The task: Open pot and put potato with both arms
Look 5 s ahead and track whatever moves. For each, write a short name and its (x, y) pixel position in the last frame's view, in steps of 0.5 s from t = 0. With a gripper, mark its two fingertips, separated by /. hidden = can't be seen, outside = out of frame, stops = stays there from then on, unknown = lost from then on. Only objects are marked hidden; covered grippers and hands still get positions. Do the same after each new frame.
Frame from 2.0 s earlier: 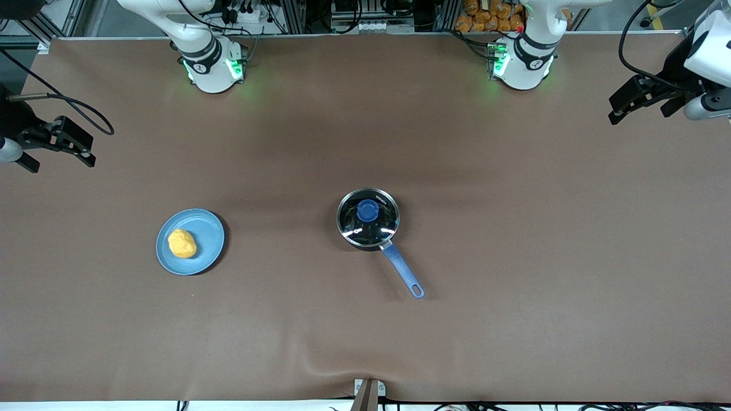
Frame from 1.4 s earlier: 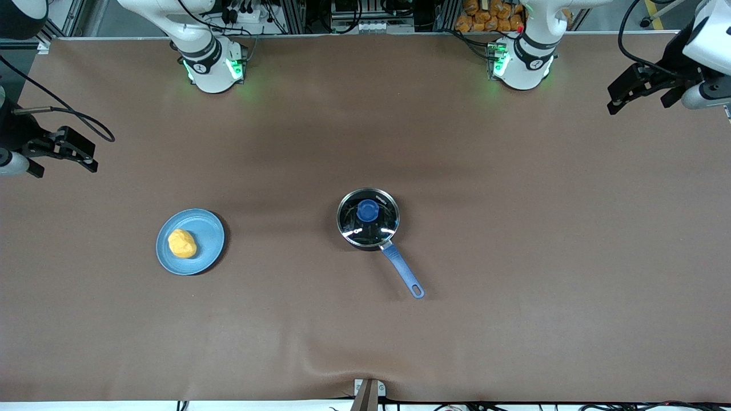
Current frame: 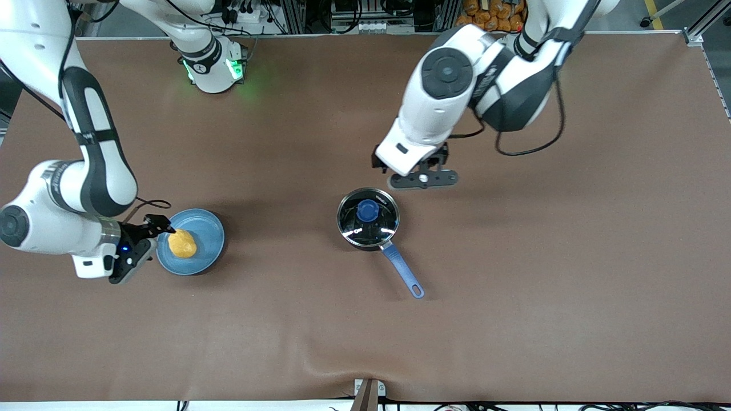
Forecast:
yellow potato: (182, 243) (183, 246) (183, 247) (180, 252) (176, 255) (193, 255) (195, 259) (188, 268) (232, 265) (267, 255) (299, 243)
glass pot lid with blue knob: (368, 217) (368, 217) (368, 217) (368, 217) (368, 217) (368, 217) (368, 217) (368, 217) (368, 217) (367, 218) (389, 223)
robot's left gripper: (384, 170)/(422, 167) (366, 172)/(403, 168) (359, 173)/(394, 169) (351, 189)/(384, 182) (358, 198)/(391, 194) (354, 202)/(388, 204) (353, 204)/(385, 208) (350, 206)/(382, 211) (353, 209)/(380, 213) (355, 212)/(375, 215) (373, 215)/(397, 216)
robot's right gripper: (150, 256)/(172, 231) (167, 255)/(186, 233) (170, 253)/(187, 233) (173, 254)/(185, 240) (168, 256)/(182, 243) (192, 254)/(208, 242) (186, 256)/(203, 246) (180, 267)/(199, 257) (222, 263)/(242, 253) (259, 252)/(279, 242) (290, 239)/(310, 230)

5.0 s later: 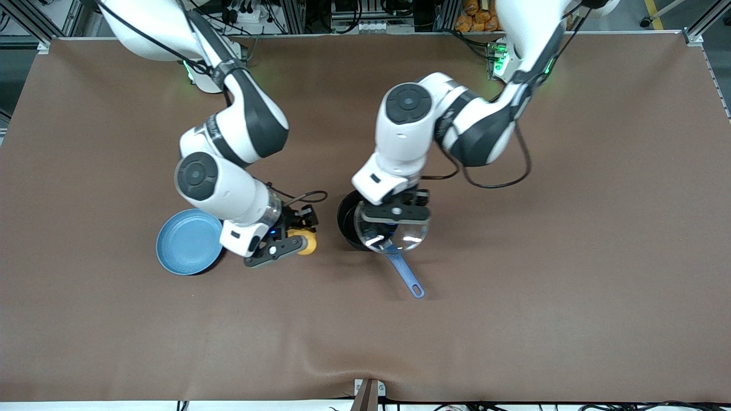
yellow potato: (302, 242) (350, 228) (372, 221) stops
glass pot lid with blue knob: (392, 224) (461, 230) (520, 234) (530, 237) (544, 242) (542, 245) stops
robot's left gripper: (380, 215)/(404, 216) (457, 226)/(481, 225) (515, 234)/(537, 234) (525, 235)/(546, 237) (542, 238)/(563, 240) (536, 242)/(561, 245) (537, 248)/(571, 251) (558, 238)/(596, 237) (611, 212)/(658, 206) (624, 190)/(672, 184) (618, 178)/(666, 172)
robot's right gripper: (293, 237)/(313, 229) (340, 222)/(359, 214) (360, 216)/(379, 210) (361, 223)/(379, 218) (360, 224)/(378, 220) (363, 224)/(381, 220) (359, 224)/(384, 220) (357, 231)/(386, 225) (350, 225)/(381, 219) (259, 214)/(298, 215) (113, 197)/(158, 201)

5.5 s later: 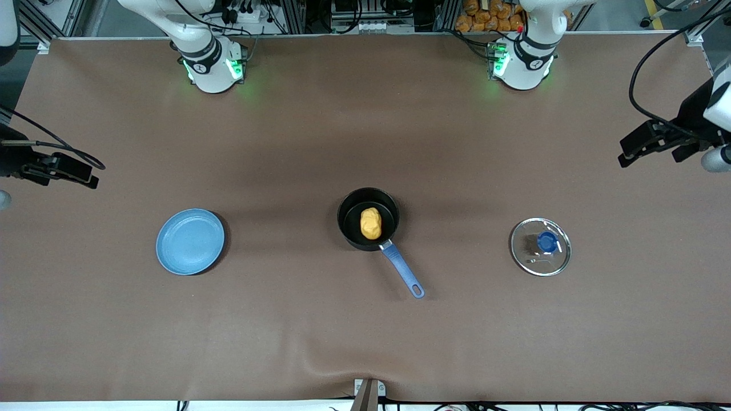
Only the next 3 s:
robot's left gripper: (622, 164)/(672, 158) (617, 135)/(669, 130) (617, 126)/(668, 120) (619, 124)/(670, 118) (614, 127)/(664, 121) (616, 131)/(665, 125) (610, 131)/(659, 127)
robot's right gripper: (52, 181)/(96, 184) (61, 178)/(105, 179) (50, 170)/(97, 172) (42, 167)/(91, 169) stops

